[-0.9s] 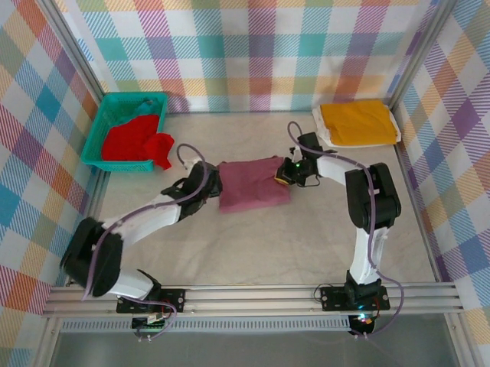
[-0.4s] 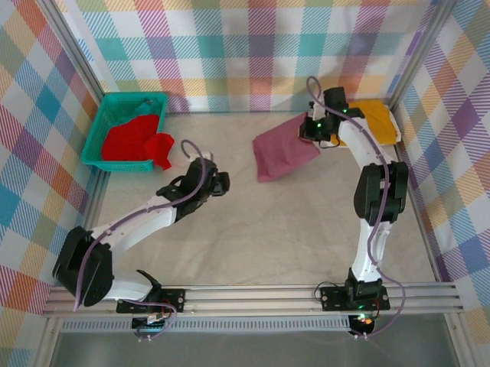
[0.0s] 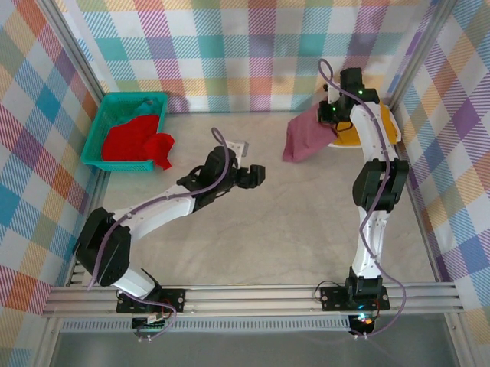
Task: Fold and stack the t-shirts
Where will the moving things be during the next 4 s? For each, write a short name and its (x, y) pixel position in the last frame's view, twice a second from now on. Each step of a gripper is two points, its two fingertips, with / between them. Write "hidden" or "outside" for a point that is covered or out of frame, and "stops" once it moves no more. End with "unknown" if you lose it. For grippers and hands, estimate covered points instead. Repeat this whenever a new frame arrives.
folded mauve t-shirt: (312, 131) (335, 113) (348, 107) (353, 115) stops
robot's left gripper: (242, 166)/(262, 170) (250, 166)/(270, 171) (243, 173)/(263, 178) (231, 165)/(256, 171) (195, 164)/(225, 167) (148, 185)/(178, 180) (142, 190)/(169, 184) (154, 185)/(180, 182) (154, 182)/(180, 179)
robot's right gripper: (320, 117)/(321, 117) (347, 99)/(348, 98) (372, 89)/(372, 89) (369, 93)/(396, 88) (357, 87)/(386, 85) (327, 157)/(354, 159) (327, 179)/(353, 182) (320, 182)/(344, 181) (323, 174)/(348, 174)

